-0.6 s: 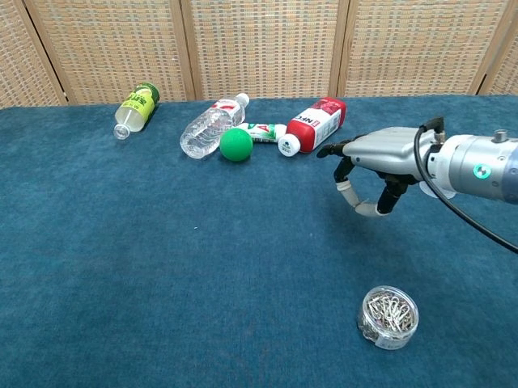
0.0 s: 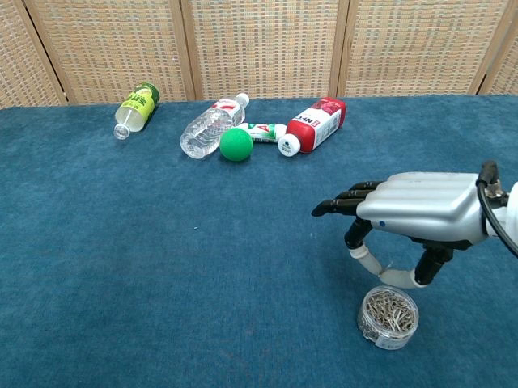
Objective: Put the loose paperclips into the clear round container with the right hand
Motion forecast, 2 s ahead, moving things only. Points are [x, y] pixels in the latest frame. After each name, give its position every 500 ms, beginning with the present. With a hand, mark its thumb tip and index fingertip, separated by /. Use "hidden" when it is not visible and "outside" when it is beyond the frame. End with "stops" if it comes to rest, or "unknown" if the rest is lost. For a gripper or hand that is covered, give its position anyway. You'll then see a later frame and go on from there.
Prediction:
small silver paperclip: [385, 269] [393, 302] [397, 304] [393, 312] [393, 312]
silver five-fingered robot hand: [382, 276]/[379, 272] [391, 308]/[387, 303] [396, 310]/[392, 306] [405, 319]/[383, 296] [410, 247]/[338, 183]

